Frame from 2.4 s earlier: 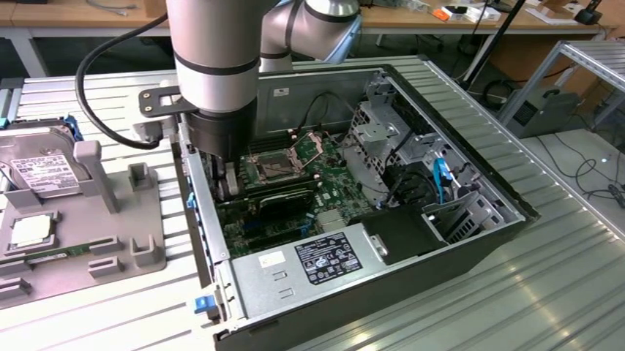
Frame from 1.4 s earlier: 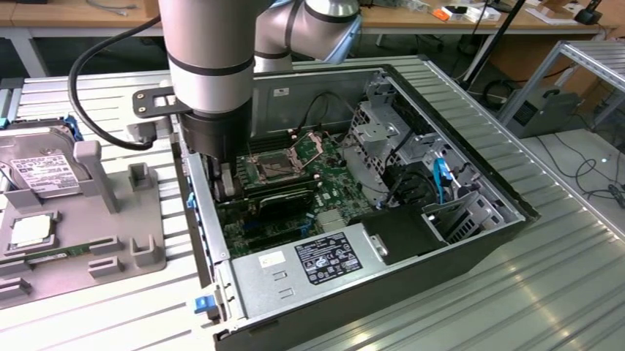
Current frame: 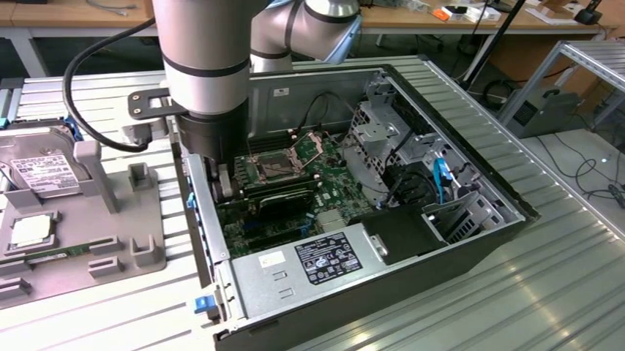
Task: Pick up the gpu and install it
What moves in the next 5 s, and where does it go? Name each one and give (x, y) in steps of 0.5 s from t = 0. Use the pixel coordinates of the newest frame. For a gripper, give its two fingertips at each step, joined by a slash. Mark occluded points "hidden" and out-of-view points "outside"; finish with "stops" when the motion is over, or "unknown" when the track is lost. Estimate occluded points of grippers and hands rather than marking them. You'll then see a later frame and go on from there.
gripper: (219, 200)/(219, 201) (219, 201)/(219, 201) (223, 200)/(223, 201) (229, 199)/(229, 200) (234, 200)/(234, 201) (239, 201)/(239, 201) (240, 201)/(240, 202) stops

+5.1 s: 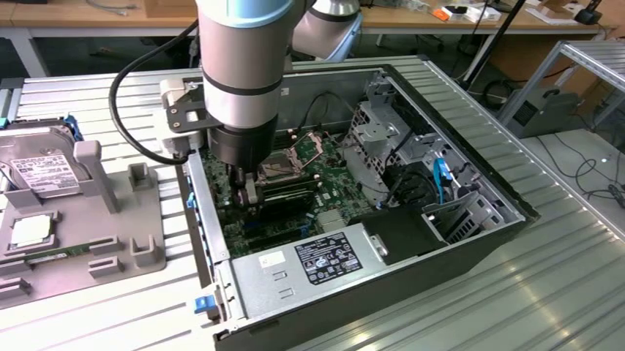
gripper: (241, 206)/(241, 206) (241, 207)/(241, 207) (241, 207)/(241, 208) (241, 205)/(241, 206) (241, 200)/(241, 200) (242, 198)/(242, 198) (244, 196)/(244, 196) (243, 193)/(243, 193) (240, 193)/(240, 193) (231, 194)/(232, 195) (226, 195)/(226, 196)

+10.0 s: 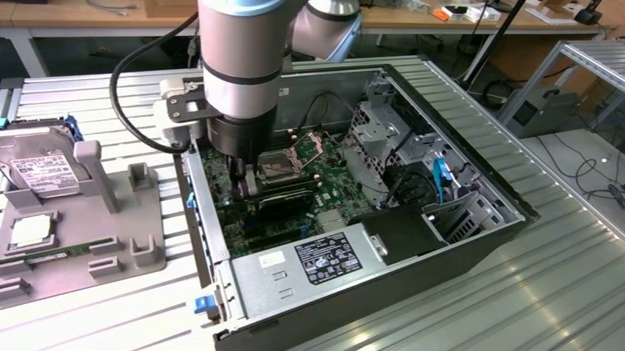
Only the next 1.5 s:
gripper: (241, 197)/(241, 197) (252, 195)/(252, 195) (253, 198)/(253, 198) (263, 192)/(264, 192)

